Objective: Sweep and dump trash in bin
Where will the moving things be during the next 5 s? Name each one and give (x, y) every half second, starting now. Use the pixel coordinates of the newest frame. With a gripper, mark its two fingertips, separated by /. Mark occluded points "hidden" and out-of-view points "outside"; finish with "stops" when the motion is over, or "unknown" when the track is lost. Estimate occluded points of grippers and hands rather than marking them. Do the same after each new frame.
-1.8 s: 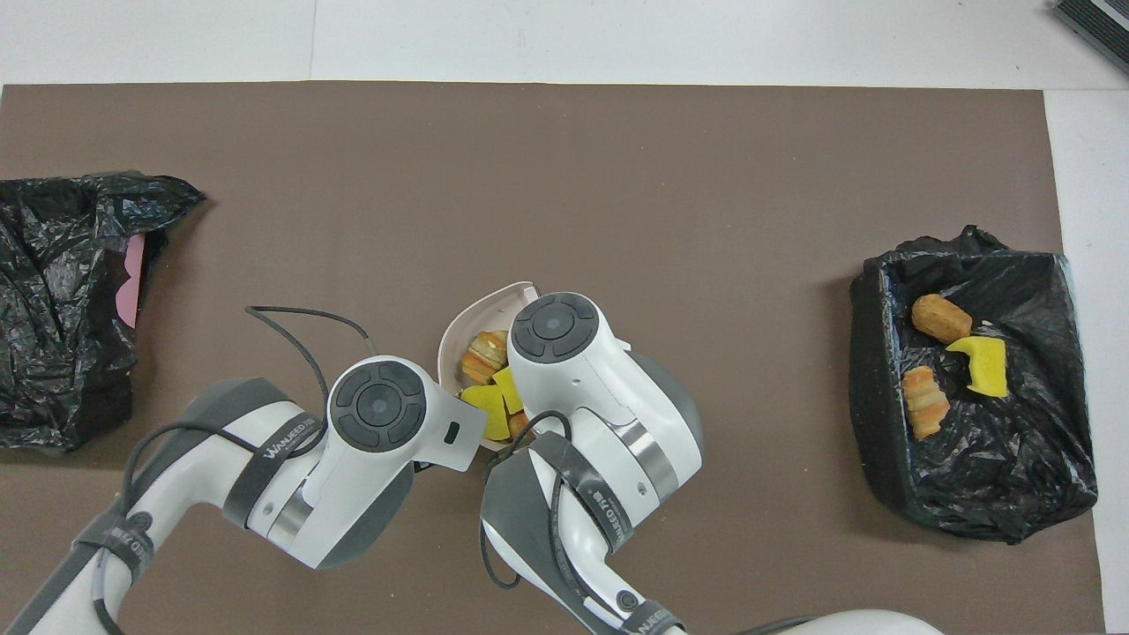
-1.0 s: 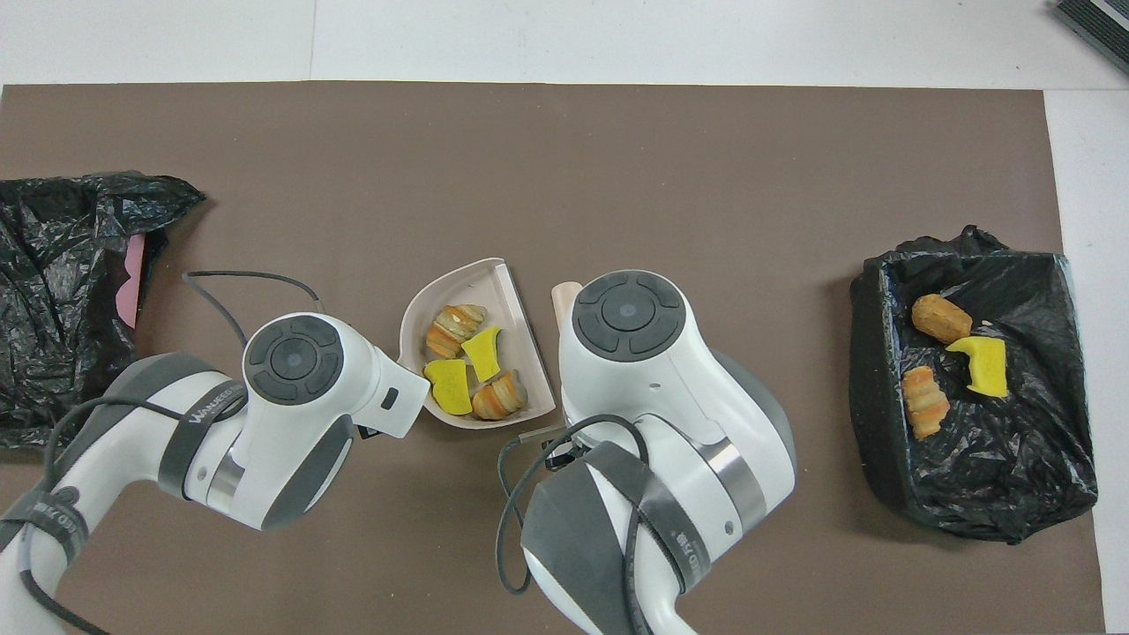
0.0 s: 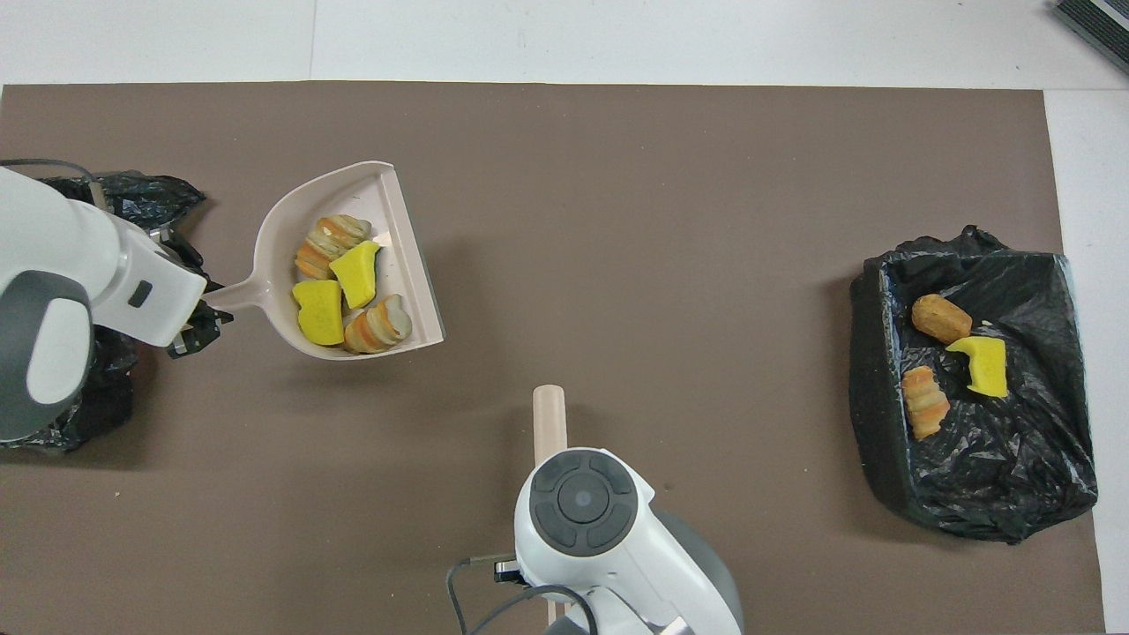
beige dustpan: (335, 263) (160, 256) (2, 268) (0, 270) hidden hidden hidden hidden hidden (10, 342) (129, 318)
beige hand brush: (554, 506) (512, 547) (515, 547) (514, 544) (514, 537) (515, 526) stops
striped croissant: (330, 243) (160, 233) (2, 240) hidden hidden (43, 277) (53, 282) (53, 282) (53, 282) (53, 282) hidden
small bread roll: (378, 325) (206, 323) (29, 335) (9, 333) hidden (41, 378) (55, 385) stops
yellow sponge piece: (356, 272) (184, 266) (8, 279) (0, 282) hidden (41, 321) (41, 325) (41, 325) (41, 325) (41, 325) hidden
yellow sponge piece: (319, 310) (146, 305) hidden hidden hidden hidden hidden (0, 369) (0, 369) hidden hidden
robot's left gripper: (196, 309)/(190, 284) (27, 306)/(22, 280) outside outside outside outside outside outside outside outside (48, 416)/(16, 402)
robot's right gripper: (561, 580)/(540, 582) (528, 604)/(509, 606) (532, 603)/(512, 605) (535, 600)/(516, 602) (528, 594)/(508, 596) (538, 538)/(496, 536) (611, 453)/(542, 440) (756, 387)/(673, 372) (884, 338)/(790, 318) (970, 317)/(872, 300) (993, 319)/(893, 304)

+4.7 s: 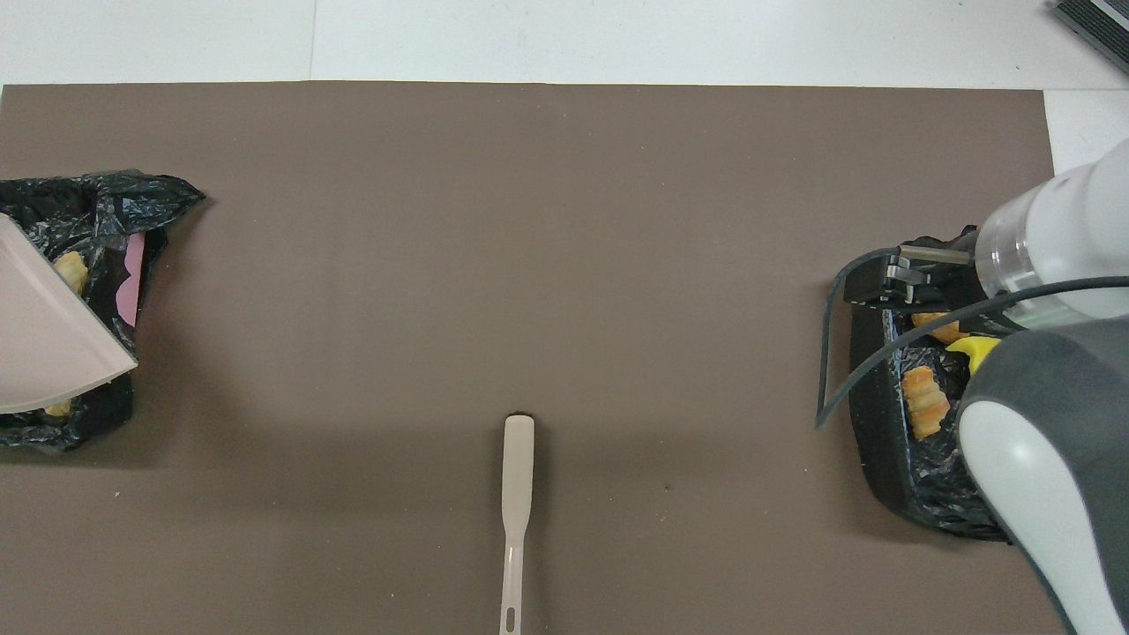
beige dustpan: (26, 326) (184, 314) (316, 265) (428, 244) (482, 259) (516, 271) stops
robot's left gripper: outside (117, 413)/(85, 402) (277, 366)/(248, 358) (415, 338)/(389, 333) (503, 352)/(480, 348) (519, 339)/(479, 335) (468, 280)/(396, 283) (370, 237)/(290, 243) (256, 232)/(175, 237) (176, 236)/(88, 237) (148, 256)/(57, 251)

